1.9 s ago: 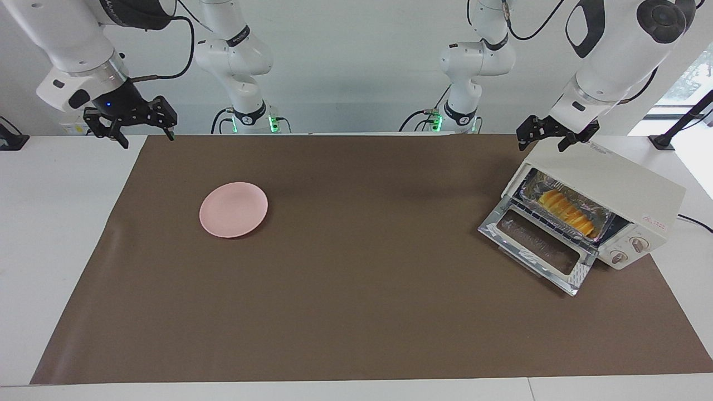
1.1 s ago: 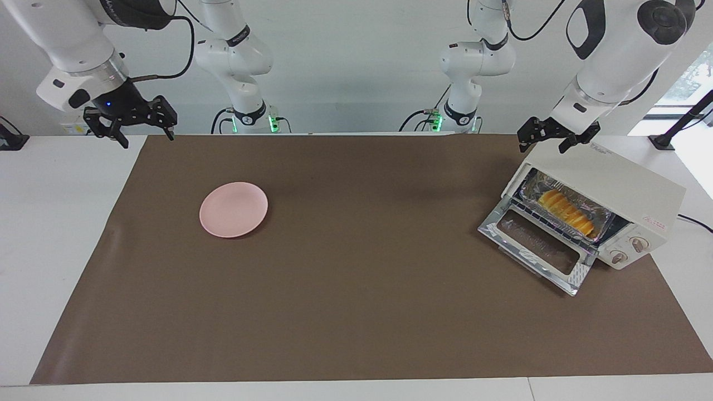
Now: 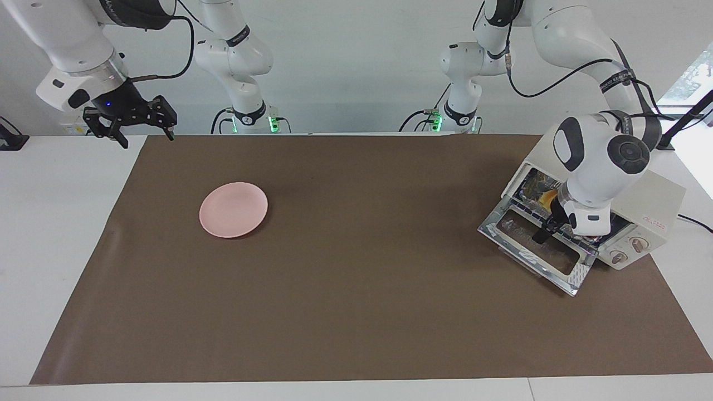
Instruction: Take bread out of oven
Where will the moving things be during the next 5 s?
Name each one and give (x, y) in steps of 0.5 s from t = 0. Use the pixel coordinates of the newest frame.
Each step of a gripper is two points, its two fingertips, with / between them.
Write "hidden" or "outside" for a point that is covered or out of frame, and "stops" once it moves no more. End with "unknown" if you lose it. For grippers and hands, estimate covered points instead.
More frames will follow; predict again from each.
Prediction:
yellow ridged bread: (566, 213) (568, 212) (569, 211) (566, 214) (563, 219) (557, 225) (494, 236) (391, 225) (374, 230) stops
aluminium foil tray: (564, 208) (566, 207) (567, 206) (565, 209) (562, 212) (556, 218) (497, 229) (398, 220) (380, 223) stops
robot's left gripper: (538, 240)/(556, 219) (539, 236)/(557, 215) (544, 237)/(562, 216) (541, 234)/(555, 217) (541, 228)/(544, 225) (525, 236)/(525, 235) (429, 234)/(430, 234) (362, 219)/(362, 219) (357, 223)/(362, 222) (388, 223)/(417, 215) (502, 196)/(534, 186)
robot's right gripper: (127, 144)/(170, 137) (127, 144)/(170, 137) (127, 144)/(170, 137) (127, 144)/(170, 137) (127, 144)/(170, 137) (127, 144)/(169, 137) (127, 144)/(170, 137) (127, 144)/(170, 137) (130, 142)/(172, 135) (144, 145)/(185, 138) (226, 174)/(263, 170)

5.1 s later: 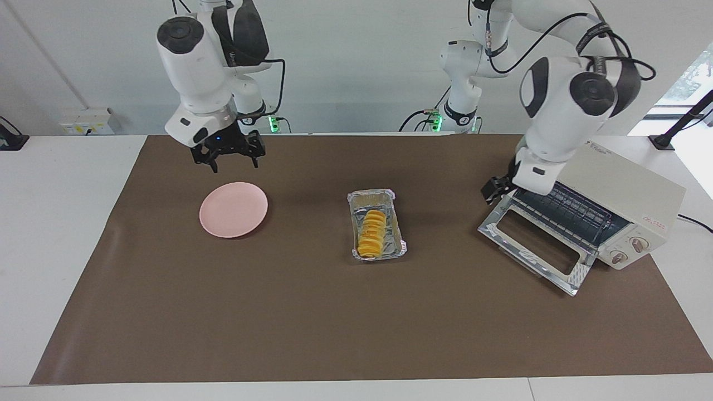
yellow ridged bread: (372, 233) (372, 233) (372, 233) (371, 232) (367, 233) (361, 237) (308, 255) (262, 277) (247, 287) stops
aluminium foil tray: (377, 225) (377, 225) (377, 225) (377, 225) (375, 226) (369, 231) (313, 247) (265, 269) (247, 278) stops
robot's left gripper: (522, 181)/(555, 174) (520, 158)/(552, 154) (520, 157)/(552, 154) (524, 147)/(559, 144) stops
robot's right gripper: (249, 185)/(285, 182) (321, 206)/(353, 205) (339, 227)/(370, 227) (340, 234)/(363, 234) (351, 235)/(352, 235) (345, 235)/(346, 235) (281, 255)/(282, 255) (229, 283)/(229, 283) (221, 290)/(222, 290) (205, 275)/(234, 272) (222, 276)/(258, 270)

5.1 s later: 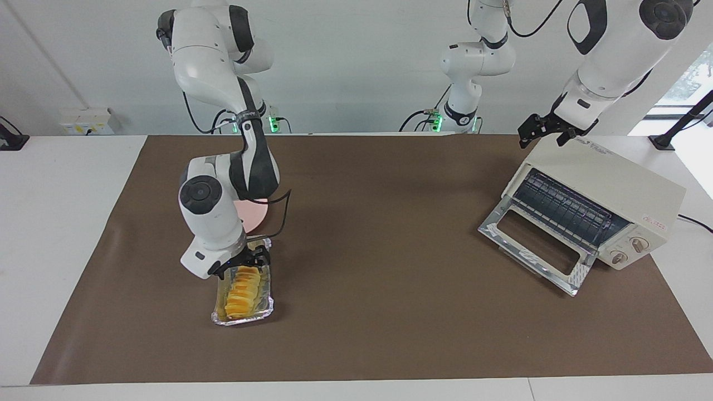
yellow ridged bread: (243, 290) (243, 290) (243, 290) (236, 271) (226, 235) (224, 207) (233, 210) stops
robot's right gripper: (225, 278)/(260, 272) (229, 284)/(260, 278) (241, 284)/(249, 282) (236, 268)/(240, 267) (225, 220)/(229, 219) (228, 196)/(232, 195) (234, 205)/(237, 205) (227, 207)/(244, 205) (201, 191)/(235, 187) (161, 155)/(201, 149) (153, 120)/(194, 114)

